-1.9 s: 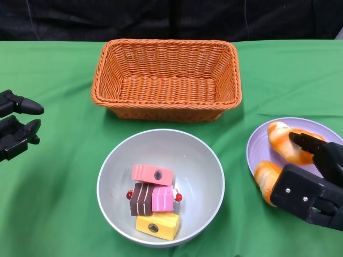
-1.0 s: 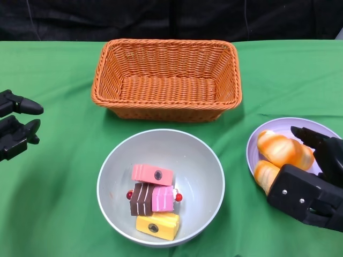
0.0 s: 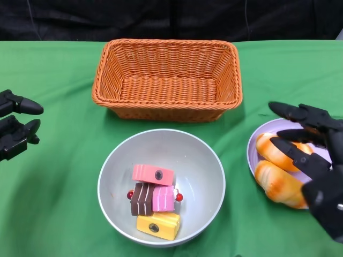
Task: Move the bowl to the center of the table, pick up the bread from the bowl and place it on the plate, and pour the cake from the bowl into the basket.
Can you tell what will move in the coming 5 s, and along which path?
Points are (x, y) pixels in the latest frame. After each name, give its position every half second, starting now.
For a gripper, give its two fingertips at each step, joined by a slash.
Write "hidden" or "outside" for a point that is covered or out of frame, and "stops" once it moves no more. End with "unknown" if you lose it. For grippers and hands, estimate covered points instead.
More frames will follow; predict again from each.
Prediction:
large pale gray bowl: (161, 188) (161, 188) (161, 188) (161, 188) (161, 188) (158, 188) (145, 190) (157, 195) (161, 196) stops
salmon pink cake slice: (152, 175) (152, 175) (152, 175) (152, 175) (152, 175) (151, 175) (148, 179) (158, 181) stops
striped chocolate cake: (141, 199) (141, 199) (141, 199) (141, 199) (141, 199) (139, 200) (130, 201) (137, 203) (140, 202) stops
striped pink cake: (164, 199) (164, 199) (164, 199) (164, 199) (164, 199) (162, 199) (154, 200) (160, 207) stops
yellow cake slice: (158, 225) (158, 225) (158, 225) (158, 225) (158, 225) (157, 226) (150, 226) (150, 231) stops
left black gripper: (39, 121)/(43, 110) (42, 119)/(46, 110) (88, 164)/(109, 125) (85, 198)/(127, 156) (95, 220)/(136, 195) (107, 220)/(142, 207) (105, 217)/(138, 211) (115, 209)/(145, 203) (111, 200)/(148, 193) (87, 201)/(131, 192) (62, 202)/(114, 191)
right black gripper: (271, 140)/(270, 105) (274, 152)/(264, 143) (286, 158)/(280, 150) (294, 158)/(287, 150) (296, 158)/(288, 150) (295, 159)/(288, 151) (299, 159)/(292, 150) (302, 158)/(296, 150) stops

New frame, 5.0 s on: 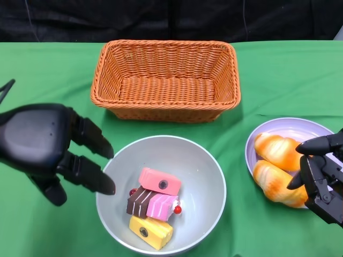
large pale gray bowl: (161, 196) (163, 196) (164, 195) (166, 195) (171, 193) (182, 191) (190, 170) (198, 144) (205, 114) (215, 71) (232, 51)
salmon pink cake slice: (160, 182) (161, 181) (162, 181) (163, 181) (167, 179) (170, 178) (174, 159) (179, 136) (184, 109) (191, 72) hidden
striped chocolate cake: (140, 202) (142, 202) (143, 202) (145, 202) (150, 200) (157, 199) (163, 180) (170, 157) (178, 129) (188, 93) hidden
striped pink cake: (162, 207) (164, 207) (165, 207) (166, 207) (171, 205) (179, 202) (187, 180) (195, 153) (204, 122) (212, 85) hidden
yellow cake slice: (151, 231) (153, 231) (154, 231) (156, 231) (162, 229) (169, 227) (182, 204) (195, 176) (208, 144) (215, 105) hidden
left black gripper: (62, 202)/(114, 191) (74, 208)/(121, 199) (86, 215)/(129, 208) (99, 221)/(137, 217) (112, 223)/(148, 218) (124, 224)/(144, 220) (135, 207)/(148, 197) (144, 186)/(155, 167) (154, 159)/(164, 135) (172, 115)/(183, 91) (206, 81)/(212, 48)

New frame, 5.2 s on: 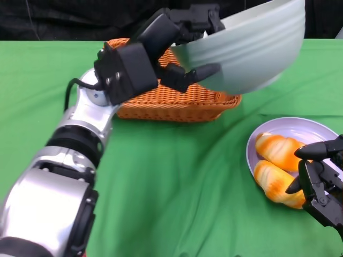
large pale gray bowl: (239, 43) (244, 36) (240, 30) (217, 24) (208, 22) (217, 21) (226, 13) (215, 34) (193, 77) (173, 122) (161, 165)
yellow cake slice: hidden hidden hidden (207, 72) (214, 81) (213, 82) (213, 82) hidden hidden hidden (213, 82)
left black gripper: (220, 67)/(223, 31) (232, 45)/(225, 13) (219, 16)/(199, 4) (188, 8)/(176, 9) (174, 4)/(165, 11) (186, 2)/(172, 7) (200, 1)/(180, 2) (189, 41)/(175, 37) (161, 107)/(162, 98) (134, 170)/(147, 156) (117, 209)/(127, 199)

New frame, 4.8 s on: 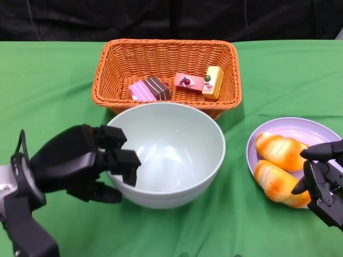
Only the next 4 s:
large pale gray bowl: (164, 155) (156, 182) (153, 172) (158, 172) stops
left black gripper: (121, 198)/(132, 185) (112, 226)/(119, 219) (110, 218)/(118, 213) (102, 232)/(155, 203) (111, 193)/(162, 141) (114, 145)/(128, 104) (99, 140)/(105, 122) (88, 138)/(91, 134) (86, 140)/(90, 137)
right black gripper: (307, 163)/(301, 154) (308, 162)/(302, 154) (308, 162)/(302, 154) (307, 162)/(301, 154) (305, 163)/(300, 154) (300, 165)/(294, 157) (299, 169)/(291, 161) (299, 172)/(290, 164) (299, 173)/(290, 165)

